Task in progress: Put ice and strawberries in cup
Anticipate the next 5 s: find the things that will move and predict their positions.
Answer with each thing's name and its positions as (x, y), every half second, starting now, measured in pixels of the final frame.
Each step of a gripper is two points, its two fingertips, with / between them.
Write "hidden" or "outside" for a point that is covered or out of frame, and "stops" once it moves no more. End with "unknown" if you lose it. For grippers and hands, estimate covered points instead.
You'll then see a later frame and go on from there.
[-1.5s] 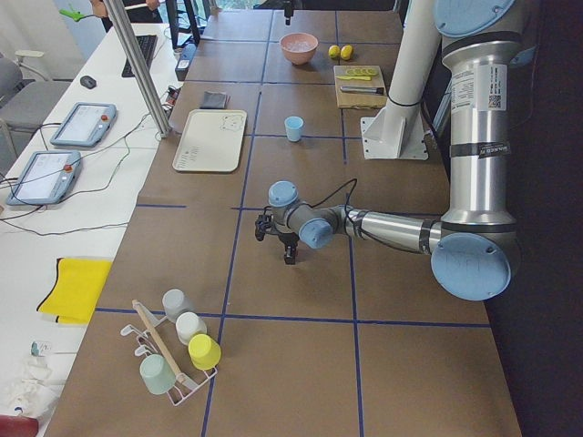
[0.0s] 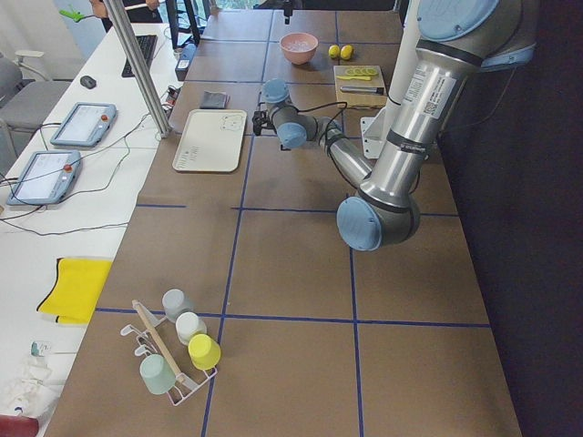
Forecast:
green-tipped reacher tool: (102, 12) (102, 12) (102, 12) (102, 12) (102, 12) (102, 12) (101, 11) (100, 12) (98, 16) (97, 19) (96, 22)
right gripper: (282, 149)/(287, 149) (290, 126)/(294, 126) (290, 123)/(294, 123) (289, 124)/(293, 124) (281, 139)/(285, 139) (265, 184)/(271, 186) (255, 248)/(264, 249) (254, 294)/(264, 294) (272, 305)/(278, 304) (289, 315)/(292, 313) (302, 325)/(302, 321)
left gripper: (286, 24)/(288, 24) (286, 23)/(288, 23) (286, 22)/(288, 22) (285, 22)/(288, 22) (284, 19)/(286, 19) (281, 12)/(284, 12) (282, 11)/(284, 11) stops

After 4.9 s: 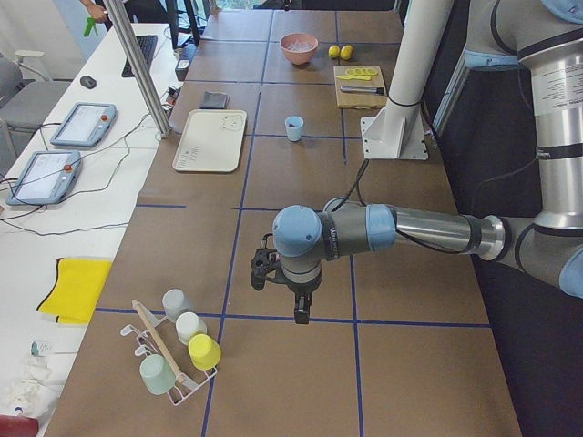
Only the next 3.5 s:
green-tipped reacher tool: (96, 22) hidden hidden hidden (104, 16) (102, 14) (100, 12) (98, 10)
right gripper: (302, 323)/(302, 320) (303, 330)/(303, 326) (304, 336)/(304, 331) (303, 333)/(304, 328) (303, 331)/(304, 326) (305, 332)/(306, 327) stops

